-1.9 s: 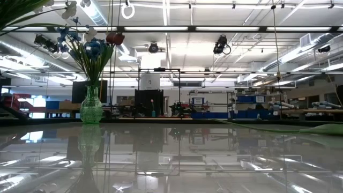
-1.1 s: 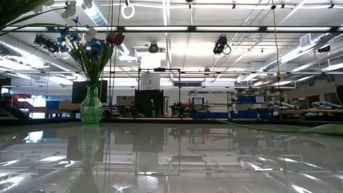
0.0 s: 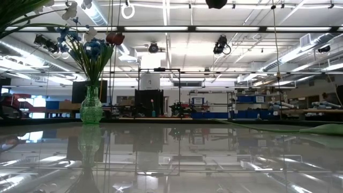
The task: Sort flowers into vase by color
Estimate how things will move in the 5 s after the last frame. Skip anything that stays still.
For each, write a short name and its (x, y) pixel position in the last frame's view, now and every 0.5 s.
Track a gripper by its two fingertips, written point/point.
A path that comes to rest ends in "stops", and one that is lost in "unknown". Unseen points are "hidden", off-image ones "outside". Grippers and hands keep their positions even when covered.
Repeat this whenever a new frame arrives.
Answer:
robot's right gripper: outside outside outside outside outside outside outside outside (190, 22)/(199, 33) (273, 69)/(295, 73) outside

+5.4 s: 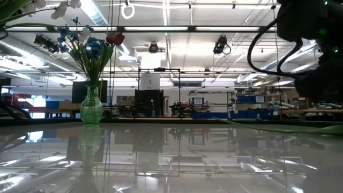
dark tulip with long green stem: (314, 130) (311, 124) (269, 123) (269, 124) (265, 122) (246, 114) (226, 106) (171, 23) (141, 12) (139, 7) (144, 7)
robot's left gripper: outside outside outside (123, 17)/(125, 10) (124, 27)/(123, 23) (123, 27)/(122, 23) (123, 15)/(122, 10) outside outside outside outside
robot's right gripper: outside outside (255, 106)/(258, 105) (233, 99)/(246, 101) (241, 124)/(253, 128) (252, 130)/(258, 131) (223, 112)/(224, 112) (169, 39)/(169, 40) outside outside outside

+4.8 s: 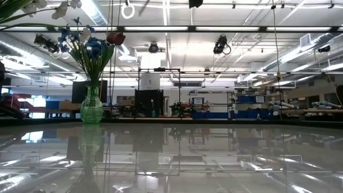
robot's right gripper: outside (168, 13)/(173, 20) (174, 14)/(179, 21) (177, 16)/(181, 23) (187, 30)/(192, 35) (191, 35)/(197, 40) (190, 35)/(196, 40) (191, 35)/(196, 40) stops

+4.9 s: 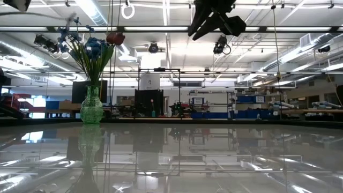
white flowers with green leaves: (36, 11) (35, 3) stops
robot's left gripper: outside outside outside outside outside outside outside outside (16, 7)/(16, 6) (49, 16)/(49, 16) (64, 15)/(64, 15)
robot's right gripper: (189, 36)/(194, 40) (189, 36)/(194, 40) (186, 33)/(191, 38) (181, 28)/(186, 34) (175, 21)/(180, 27) (166, 8)/(169, 12) outside outside outside (229, 4)/(229, 4) (233, 11)/(233, 11)

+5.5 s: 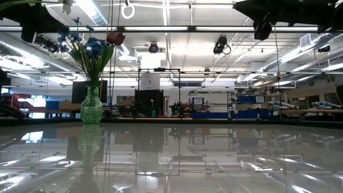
robot's left gripper: (69, 29)/(69, 29) (84, 52)/(84, 52) (87, 51)/(87, 51) (86, 50)/(86, 50) (83, 51)/(83, 51) (83, 54)/(83, 54) (87, 50)/(87, 50) stops
robot's right gripper: (234, 7)/(234, 7) (237, 2)/(237, 2) (238, 15)/(238, 15) (248, 36)/(247, 36) (264, 44)/(264, 44) (261, 50)/(261, 50) (261, 62)/(260, 63) stops

